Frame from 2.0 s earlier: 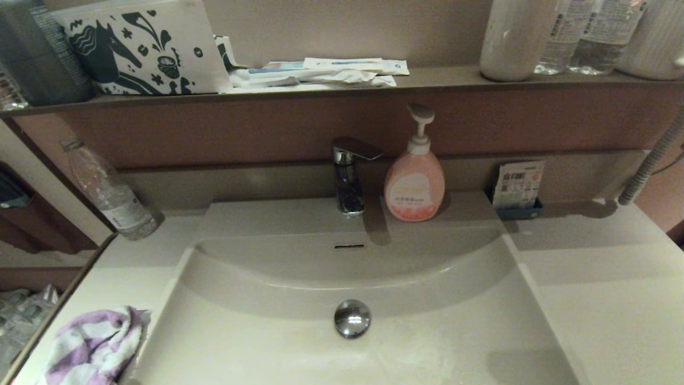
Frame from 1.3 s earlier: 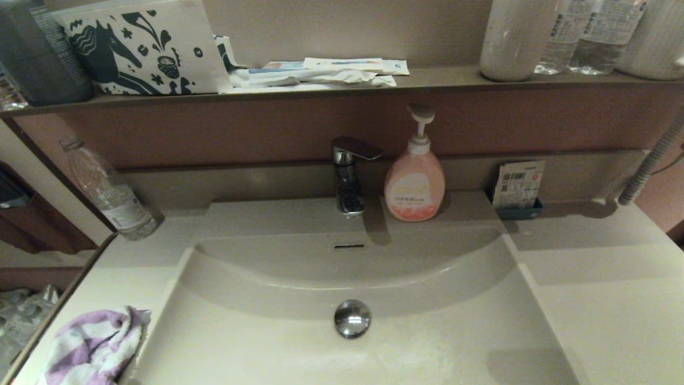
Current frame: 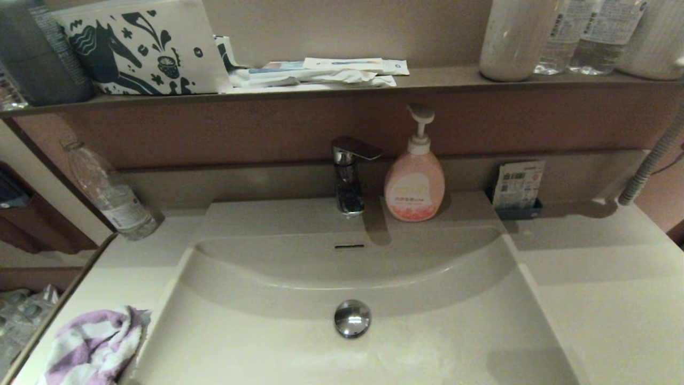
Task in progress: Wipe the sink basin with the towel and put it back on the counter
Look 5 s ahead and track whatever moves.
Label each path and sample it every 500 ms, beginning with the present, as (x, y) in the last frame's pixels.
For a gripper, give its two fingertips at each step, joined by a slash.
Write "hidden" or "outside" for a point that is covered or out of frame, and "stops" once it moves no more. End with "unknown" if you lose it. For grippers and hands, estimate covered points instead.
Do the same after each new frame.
robot's right gripper: outside outside outside outside (543, 230)/(544, 230) (471, 221)/(472, 220) (447, 208)/(448, 207) (408, 194)/(409, 194) (381, 176)/(382, 176) (365, 162)/(366, 162) (354, 140)/(355, 140)

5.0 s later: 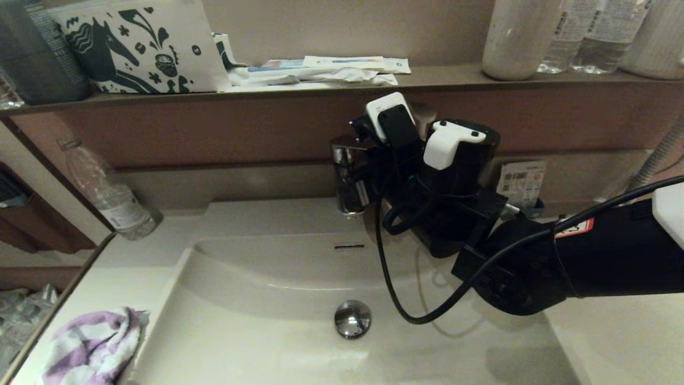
robot's right gripper: (354, 140)/(355, 140) (354, 140)/(355, 140) (364, 164)/(365, 164) (353, 134)/(354, 134) (351, 121)/(352, 121) (351, 142)/(352, 142) (365, 145)/(365, 144) (477, 163)/(478, 163) outside outside outside

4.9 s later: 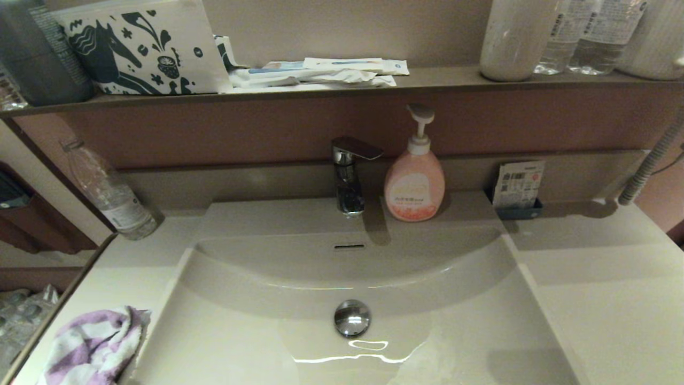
robot's left gripper: outside outside outside outside outside outside outside outside outside outside (30, 346)/(68, 334)

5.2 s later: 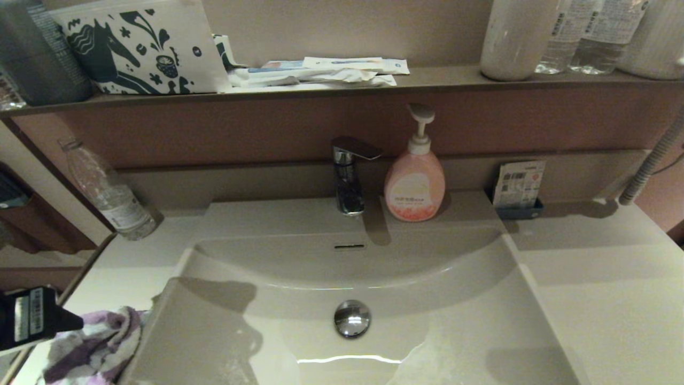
purple and white striped towel: (94, 348) (94, 348) (94, 349) (93, 351) (93, 352) (93, 352) (85, 348) (62, 334) (34, 313) (49, 308) (115, 300)
robot's left gripper: (15, 348)/(74, 330) (33, 364)/(111, 335) (41, 358)/(118, 331) (59, 375)/(134, 344) (74, 371)/(129, 348) (94, 363)/(111, 356) (90, 351)/(107, 344) (53, 320)/(73, 313) outside/(4, 272) (1, 271)/(21, 264) (109, 258)/(126, 250)

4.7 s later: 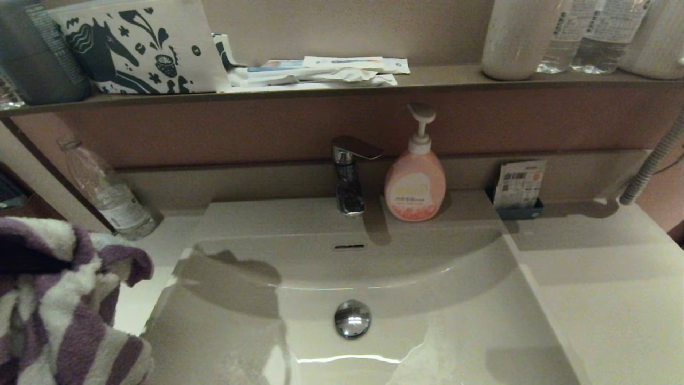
purple and white striped towel: (62, 310) (142, 295) (210, 313) (250, 325) (271, 328) (295, 334) (324, 337) (363, 337) (394, 337) hidden hidden
robot's left gripper: (42, 279)/(62, 271) (141, 259)/(158, 252) (210, 280)/(225, 276) (256, 287)/(268, 285) (270, 301)/(281, 300) (295, 299)/(306, 299) (339, 302)/(349, 301) (390, 309)/(401, 308) (426, 309)/(438, 309) (429, 347)/(442, 347) (390, 363)/(403, 364)

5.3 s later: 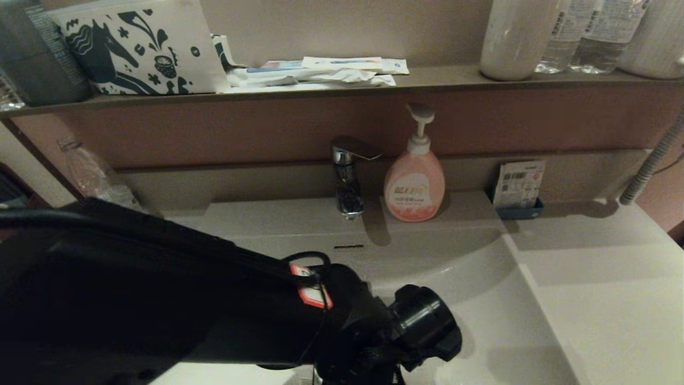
purple and white striped towel: hidden (313, 366) (292, 346) (304, 323) (325, 320) (335, 318) (367, 326) (359, 343) (335, 363) (301, 373) (265, 359)
robot's left gripper: (352, 367)/(365, 368) (293, 364)/(305, 365) (265, 330)/(276, 330) (292, 295)/(302, 295) (324, 293)/(333, 293) (359, 302)/(369, 302) (388, 312)/(397, 313) (389, 339)/(399, 340) (354, 369)/(365, 370) (297, 373)/(309, 372) (255, 353)/(267, 354)

